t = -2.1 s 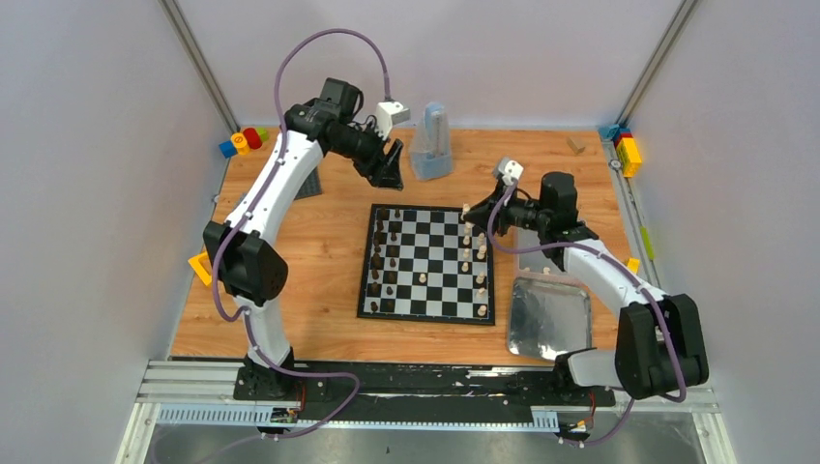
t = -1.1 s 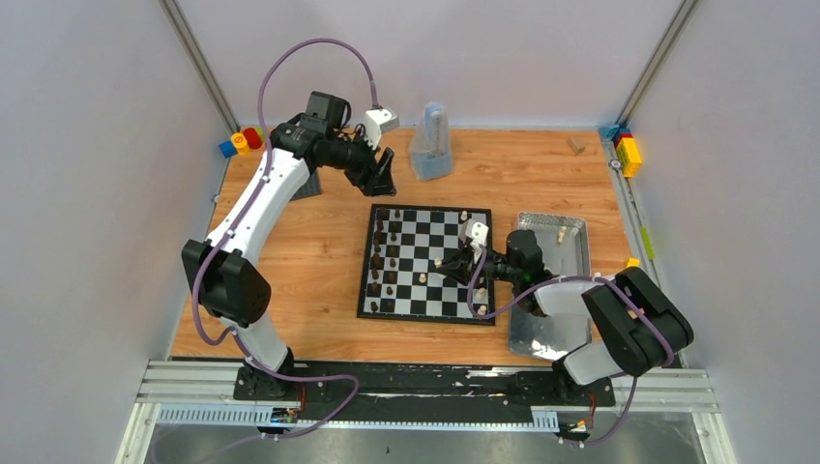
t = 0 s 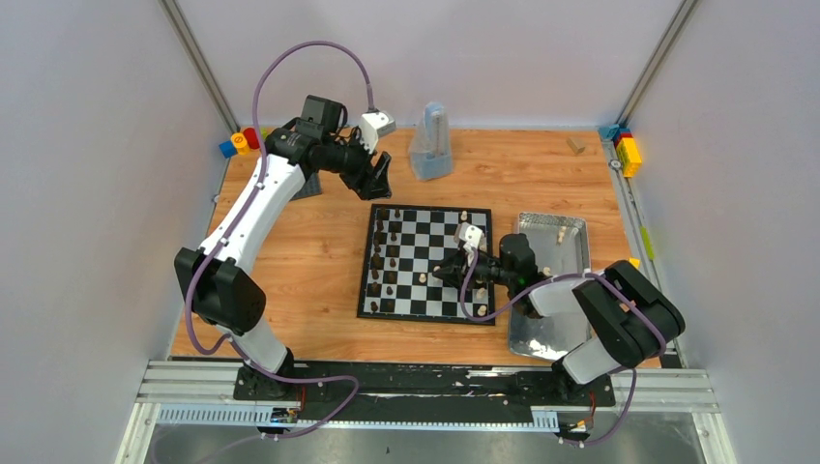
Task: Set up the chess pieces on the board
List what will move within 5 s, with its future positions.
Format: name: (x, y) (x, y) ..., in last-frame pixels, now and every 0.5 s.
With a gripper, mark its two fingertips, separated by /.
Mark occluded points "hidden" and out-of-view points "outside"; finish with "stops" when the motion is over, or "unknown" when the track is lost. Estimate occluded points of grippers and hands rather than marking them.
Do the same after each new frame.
tall white chess piece: (437, 272) (437, 273) (437, 273) (437, 273) hidden hidden hidden hidden (482, 264) hidden hidden
robot's left gripper: (377, 177)/(392, 194) (371, 174)/(388, 195) (362, 178)/(383, 199) (357, 174)/(380, 197) (356, 176)/(380, 199) (354, 176)/(378, 199) (353, 177)/(378, 200) (355, 179)/(379, 202) (355, 180)/(379, 203) (355, 183)/(379, 206) (358, 194)/(380, 217)
robot's right gripper: (431, 272)/(435, 264) (426, 251)/(430, 238) (433, 261)/(437, 248) (432, 272)/(436, 258) (434, 277)/(436, 268) (440, 270)/(441, 265) (472, 244)/(474, 240) (482, 264)/(485, 260) stops

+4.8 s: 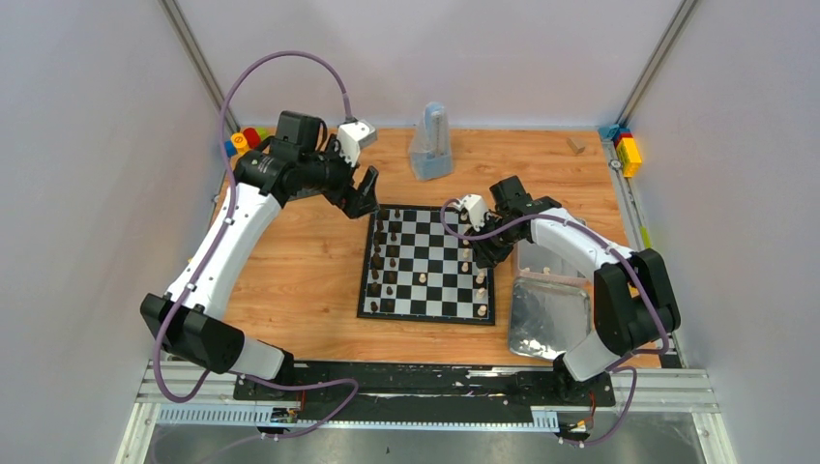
white pawn: (423, 277) (423, 277) hidden hidden hidden hidden hidden (465, 282) stops
robot's left gripper: (356, 185)/(379, 207) (359, 205)/(381, 226) (327, 193)/(356, 212) (314, 193)/(344, 211) (316, 194)/(346, 212) (319, 194)/(349, 213) (320, 194)/(349, 213) (320, 196)/(349, 214) (321, 198)/(350, 217) (326, 200)/(353, 219) (329, 200)/(355, 220)
robot's right gripper: (478, 266)/(482, 261) (468, 252)/(476, 241) (424, 281)/(429, 267) (418, 284)/(421, 276) (430, 277)/(431, 276) (460, 278)/(461, 276) (462, 280)/(463, 278) (459, 285)/(467, 272) (510, 220)/(527, 213) (552, 231)/(570, 231) (556, 239)/(566, 239)

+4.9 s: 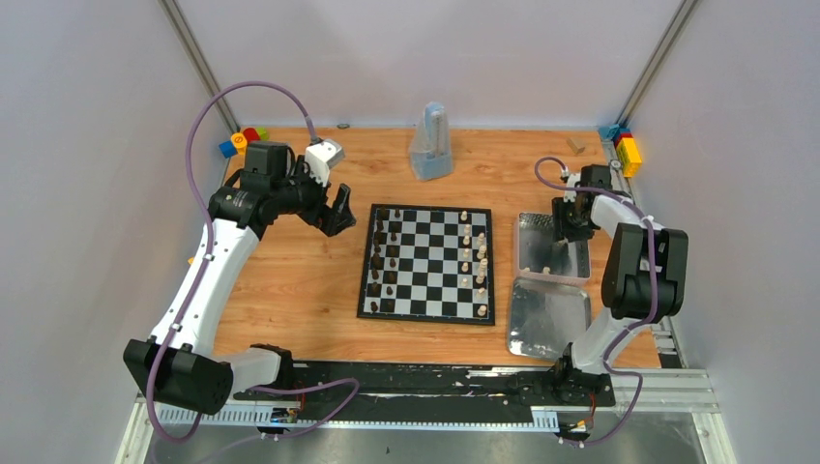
white pawn: (560, 238) (560, 240) hidden hidden hidden (456, 278) stops
robot's left gripper: (329, 200)/(355, 220) (330, 200)/(356, 221) (335, 201)/(359, 221) (320, 194)/(348, 212) (274, 194)/(309, 209) (275, 197)/(310, 212) (277, 197)/(312, 212) (280, 196)/(314, 211) stops
robot's right gripper: (555, 239)/(568, 239) (559, 240)/(563, 240) (550, 230)/(554, 229) (455, 246)/(457, 243) (449, 283)/(449, 280) (458, 281)/(457, 276) (452, 285)/(452, 274) (455, 279)/(459, 267) (447, 283)/(452, 272) stops

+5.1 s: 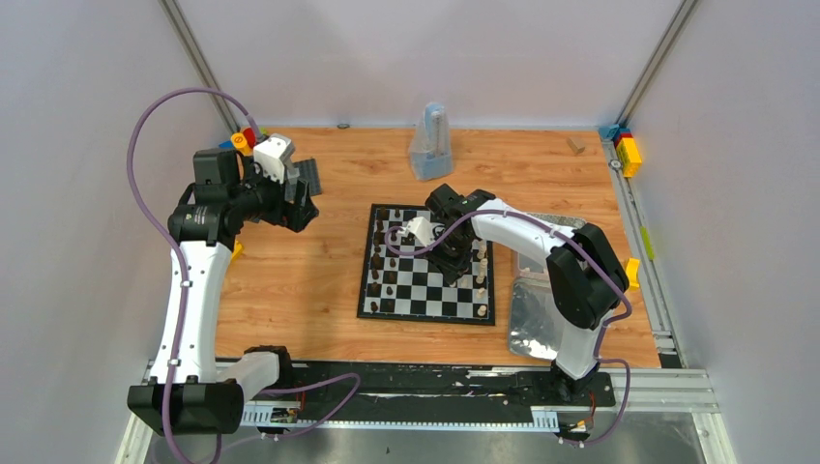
white pawn: (452, 282) (458, 288) (463, 294) stops
robot's left gripper: (284, 196)/(317, 210) (286, 196)/(318, 210) (287, 197)/(319, 210) (287, 196)/(319, 209) (287, 196)/(319, 209) (296, 199)/(326, 213) (304, 202)/(332, 218) (306, 203)/(333, 219) (306, 203)/(333, 219) (303, 203)/(330, 218) (292, 205)/(322, 219)
robot's right gripper: (450, 282)/(451, 280) (456, 295)/(457, 293) (462, 296)/(463, 293) (462, 296)/(463, 292) (469, 257)/(478, 246) (550, 205)/(565, 204) (560, 221)/(573, 222) (560, 223)/(571, 224) (560, 227)/(566, 228) (556, 218)/(558, 218) (471, 256)/(472, 254)

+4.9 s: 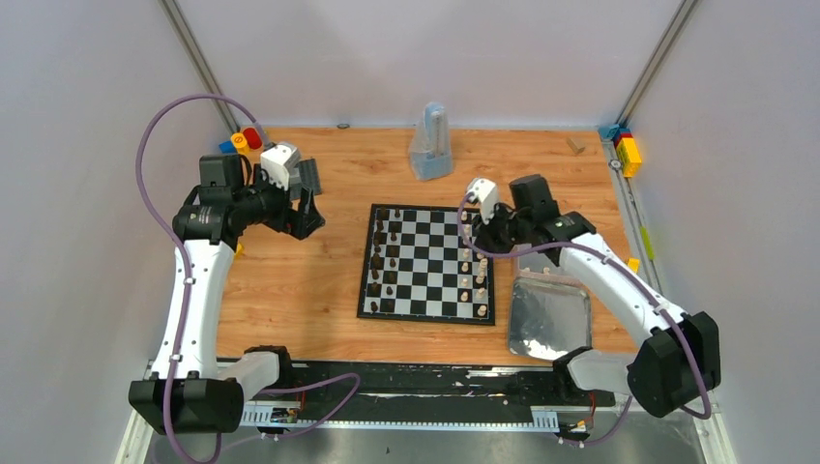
white chess piece: (547, 270) hidden hidden hidden hidden (547, 270) (548, 269) (555, 262) (562, 260) stops
white chess piece: (525, 269) hidden hidden hidden hidden (526, 269) (527, 269) (542, 269) (554, 274) stops
robot's right gripper: (476, 245)/(477, 244) (458, 299)/(459, 297) (462, 311)/(462, 308) (462, 311)/(463, 309) (462, 299)/(468, 282) (497, 248)/(513, 237) (511, 246)/(523, 241) (518, 248)/(519, 248) (529, 273)/(530, 272) (528, 263)/(540, 250) (545, 262)/(560, 251)

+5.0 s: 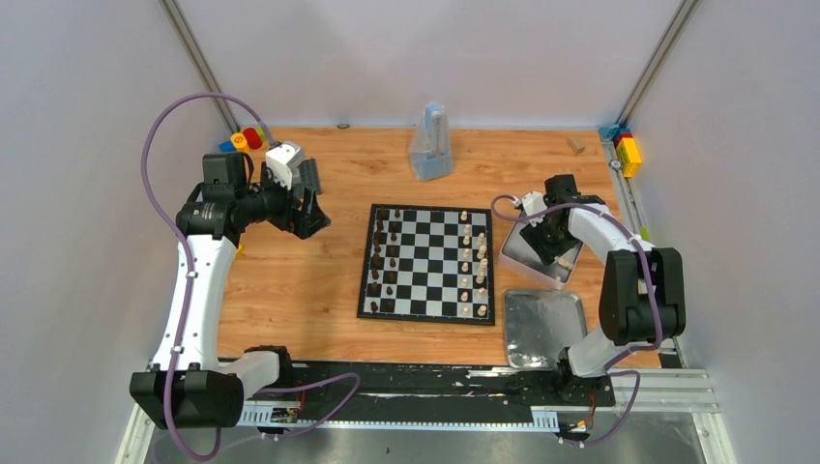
white chess piece: (564, 264) (565, 263) (566, 260) hidden (438, 251) (423, 266) (425, 273) (426, 274) (427, 274) hidden hidden
robot's right gripper: (545, 263)/(560, 252) (556, 266)/(566, 257) (561, 259)/(564, 256) (533, 217)/(537, 215) (444, 243)/(445, 239) (420, 261)/(421, 257) (421, 270)/(423, 262) (416, 270)/(419, 259) (417, 270)/(421, 258) (419, 271)/(421, 266) (428, 244)/(430, 239)

